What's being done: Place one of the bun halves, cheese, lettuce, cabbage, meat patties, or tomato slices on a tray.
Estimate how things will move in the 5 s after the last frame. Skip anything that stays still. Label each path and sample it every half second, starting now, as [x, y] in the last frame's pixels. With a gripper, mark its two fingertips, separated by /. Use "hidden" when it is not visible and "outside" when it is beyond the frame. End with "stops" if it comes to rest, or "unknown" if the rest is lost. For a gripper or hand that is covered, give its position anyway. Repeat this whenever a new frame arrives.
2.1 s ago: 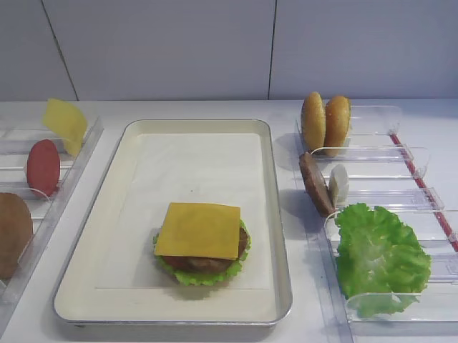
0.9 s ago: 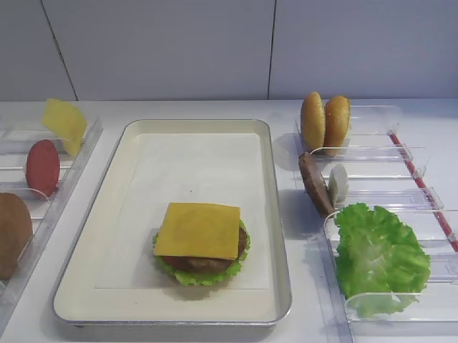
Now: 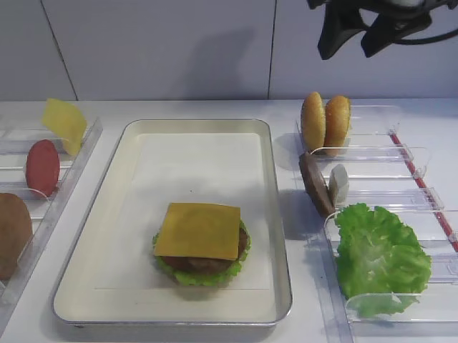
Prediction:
sesame bun top: [313, 123] [313, 123] [313, 123] [313, 123] [313, 113] [307, 88] [298, 60] [317, 88] [323, 143] [273, 178] [230, 177]
black robot gripper: [323, 58]/[367, 56] [301, 81]/[333, 80] [299, 103]/[328, 101] [299, 112]/[326, 108] [301, 102]/[324, 98] [296, 76]/[318, 71] [287, 44]/[310, 41] [305, 69]/[326, 67] [313, 123]/[331, 126] [270, 153]/[288, 162] [235, 150]/[254, 163]

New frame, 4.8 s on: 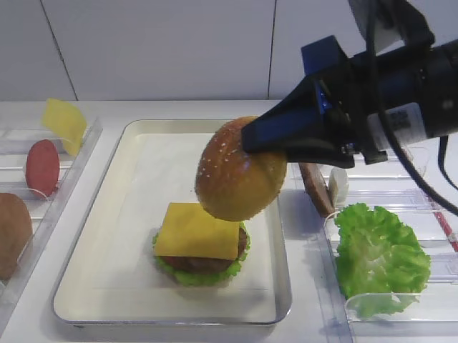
sesame bun top: [240, 169] [214, 191] [196, 208] [197, 216] [199, 219] [202, 220] [203, 224] [204, 228] stops
black robot gripper: [244, 141]/[263, 153] [221, 163]/[241, 178] [205, 181]/[226, 197] [205, 190]/[226, 206] [208, 185]/[230, 206] [211, 176]/[234, 202] [214, 182]/[238, 209] [217, 187]/[243, 212] [238, 171]/[271, 192] [297, 149]/[339, 158] [355, 126]/[407, 125]

